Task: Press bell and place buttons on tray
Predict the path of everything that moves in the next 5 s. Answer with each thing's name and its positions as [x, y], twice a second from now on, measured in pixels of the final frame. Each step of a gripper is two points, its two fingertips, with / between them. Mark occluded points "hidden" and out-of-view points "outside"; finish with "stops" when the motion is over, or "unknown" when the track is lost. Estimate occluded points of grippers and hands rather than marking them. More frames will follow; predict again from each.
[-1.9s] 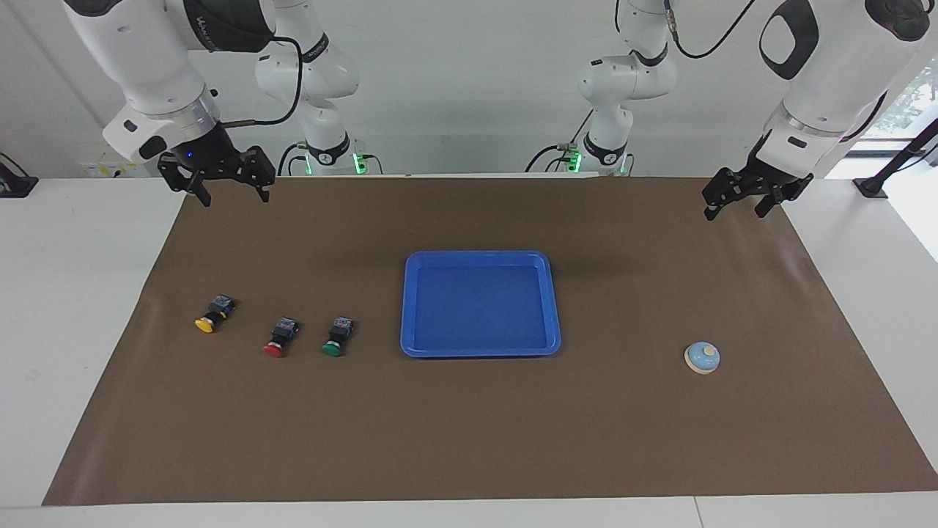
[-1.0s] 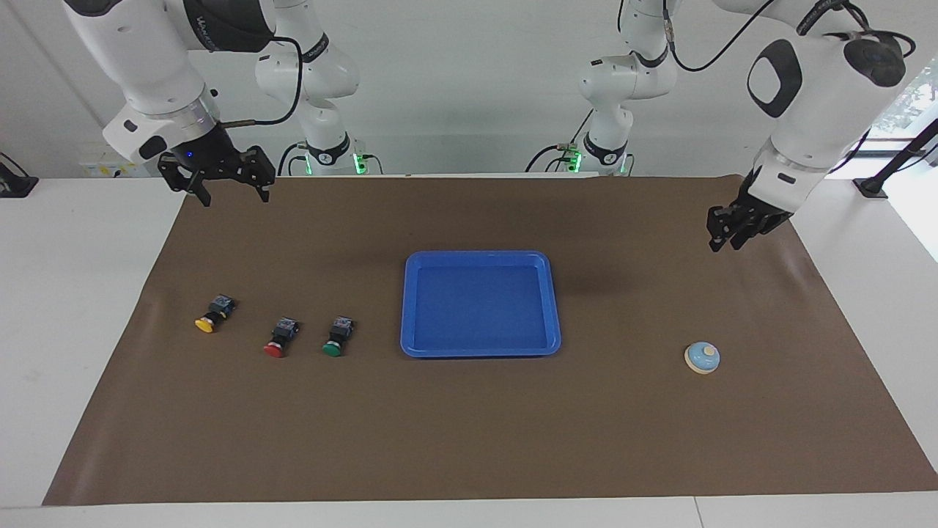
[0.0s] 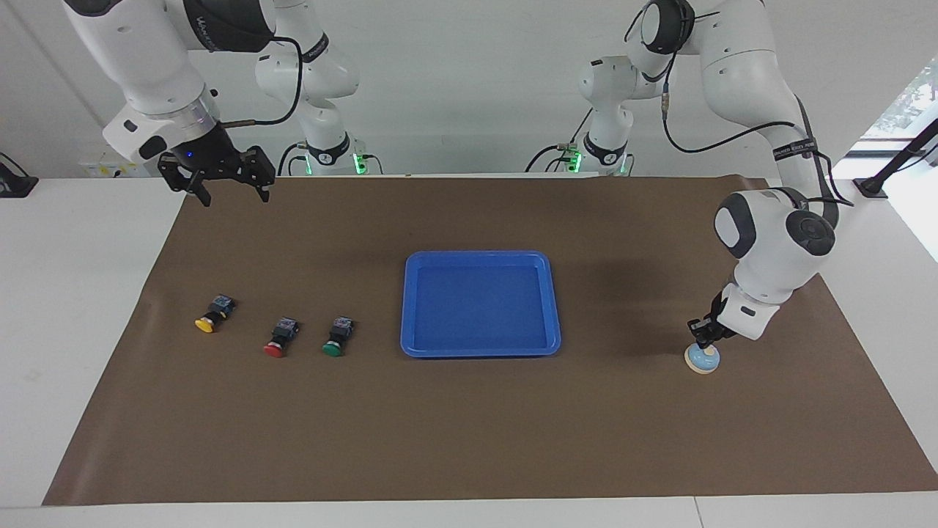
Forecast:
robot's left gripper: [707, 344]/[708, 344] [712, 344]/[712, 344] [713, 349]/[713, 348] [713, 349]/[713, 349] [713, 349]/[713, 349] [724, 335]/[725, 335] [747, 266]/[747, 266] [722, 220]/[760, 214] [718, 208]/[764, 201] [709, 206]/[754, 200] [702, 201]/[748, 197]
robot's right gripper: [209, 201]/[263, 197] [209, 201]/[263, 197] [209, 201]/[263, 197] [209, 201]/[263, 197] [209, 201]/[263, 197] [207, 201]/[262, 197] [207, 201]/[261, 197] [230, 221]/[283, 220] [288, 288]/[332, 292] [315, 320]/[356, 324] [321, 329]/[357, 332]

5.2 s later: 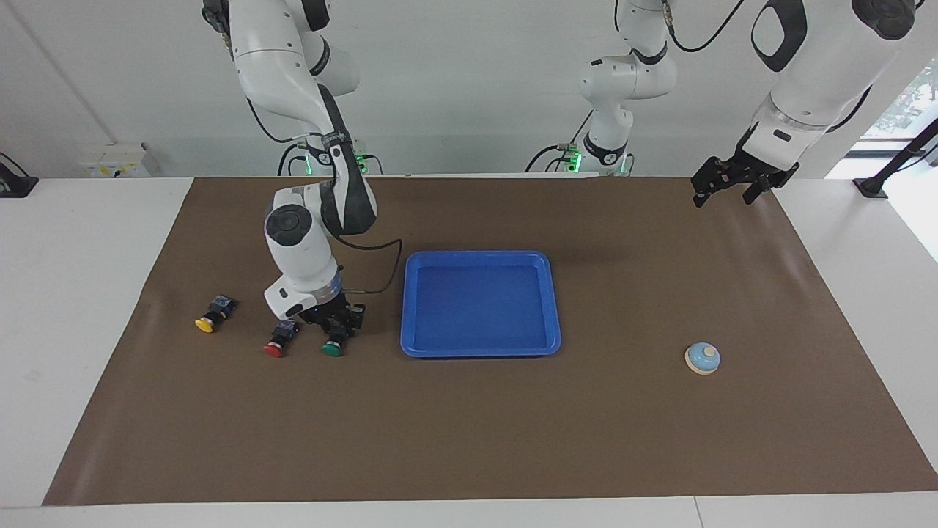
green push button: [339, 336] [341, 332] [408, 298] [433, 303] stops
red push button: [281, 337] [281, 337] [281, 337] [281, 337] [281, 337] [281, 337] [281, 337] [281, 337] [281, 337] [284, 333] [359, 320]
robot's right gripper: [327, 331]/[352, 333] [333, 327]/[351, 329] [398, 291]/[417, 293] [428, 298]/[445, 300] [426, 298]/[446, 300] [377, 283]/[419, 292] [262, 304]/[305, 313] [260, 325]/[300, 334] [268, 338]/[297, 345] [275, 333]/[293, 337] [337, 308]/[358, 310]

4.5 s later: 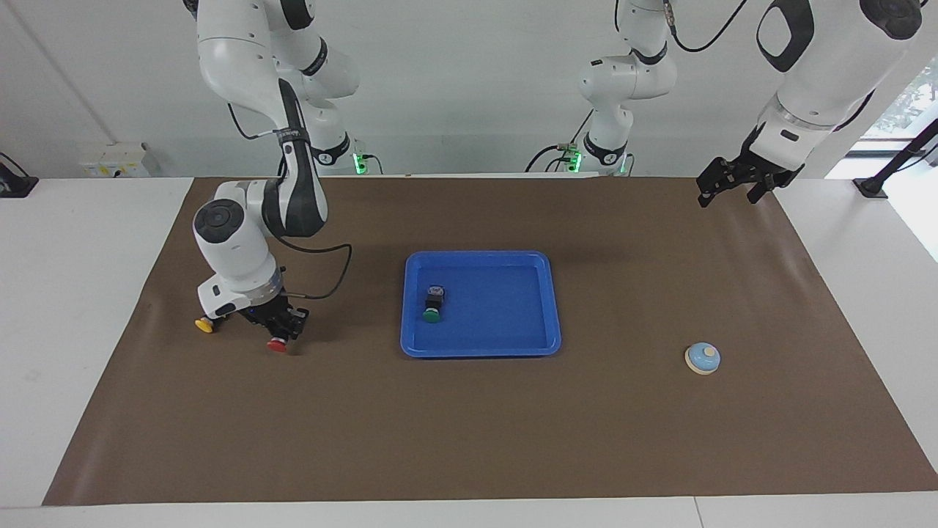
red push button: [284, 333] [366, 319] [447, 305] [476, 299] stops
robot's right gripper: [276, 333]/[294, 336] [349, 304]/[371, 307] [460, 290]/[479, 292] [458, 308]/[475, 310] [464, 303]/[481, 306] [465, 294]/[496, 299] [417, 288]/[458, 299] [265, 300]/[306, 315] [198, 302]/[236, 318] [194, 300]/[229, 316] [195, 302]/[228, 318]

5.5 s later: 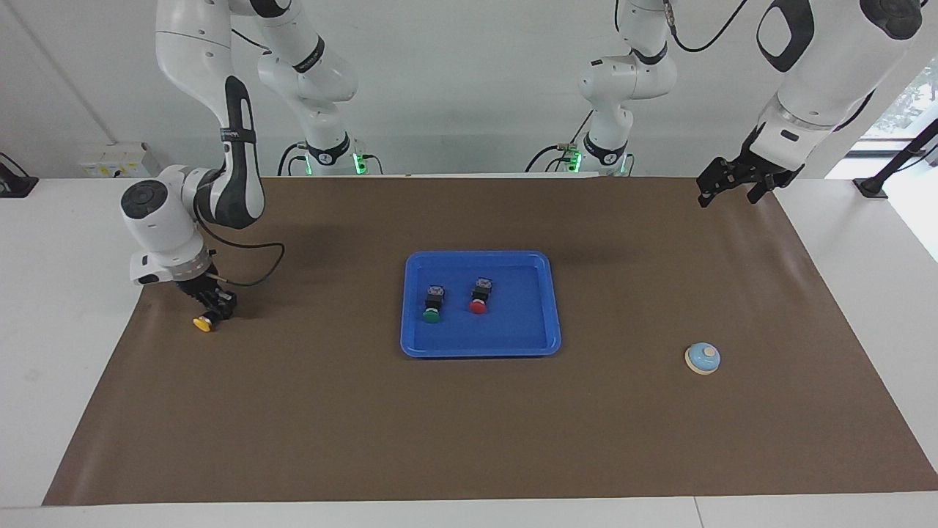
yellow push button: [213, 312] [263, 309] [332, 302] [460, 281] [515, 292] [522, 293] stops
robot's right gripper: [210, 309]/[226, 316] [226, 309]/[242, 315] [333, 292]/[351, 297] [460, 276]/[478, 280] [508, 287]/[526, 289] [515, 288]/[532, 289] [509, 291]/[539, 293] [478, 278]/[520, 284] [386, 266]/[434, 275] [262, 261]/[315, 263] [204, 223]/[258, 223]

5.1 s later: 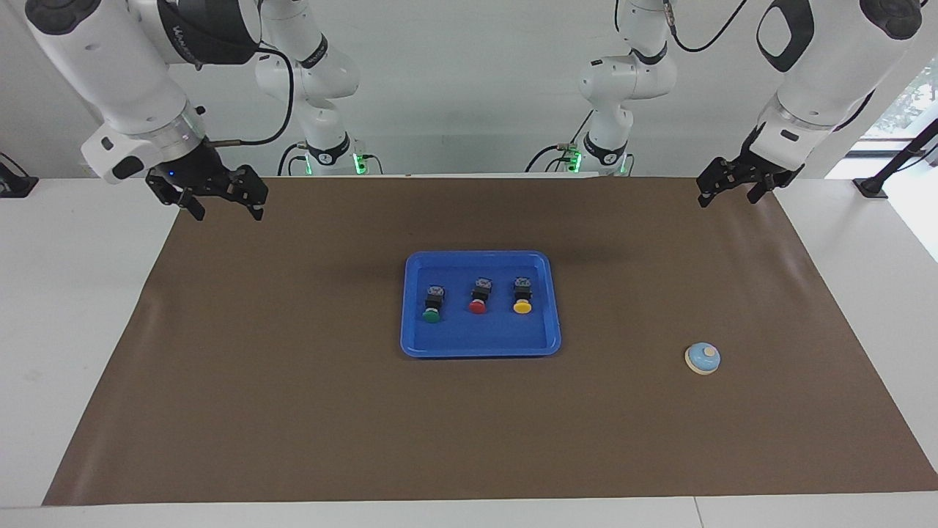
robot's left gripper: [707, 201]/[753, 197] [707, 201]/[753, 197] [714, 207]/[748, 204] [726, 267]/[727, 267] [722, 333]/[722, 333] [728, 346]/[728, 346] [731, 351]/[731, 351] [719, 353]/[719, 353] [718, 353]/[719, 353] [728, 329]/[729, 329] [730, 257]/[763, 252]
robot's right gripper: [203, 213]/[257, 213] [214, 188]/[266, 188] [204, 198]/[258, 199] stops

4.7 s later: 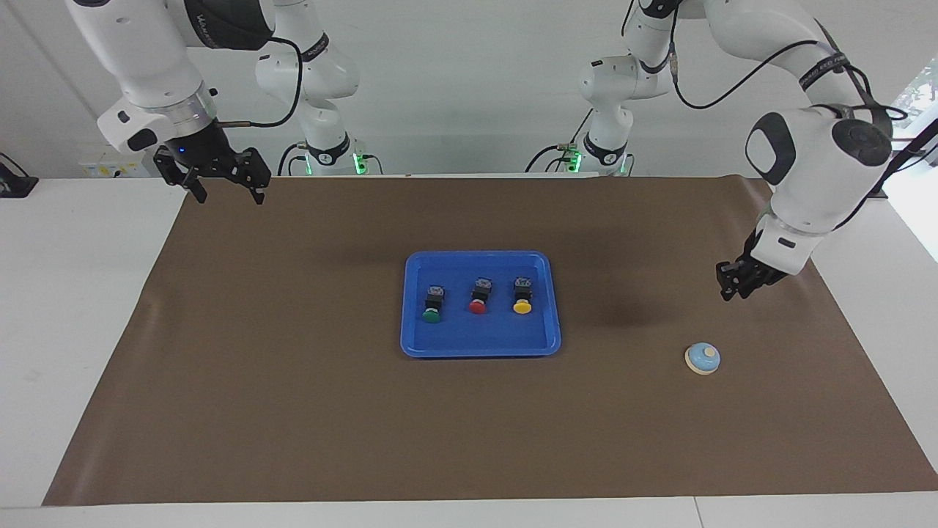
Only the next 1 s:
robot's left gripper: [732, 294]/[746, 291] [726, 227]/[773, 219] [714, 218]/[759, 212]

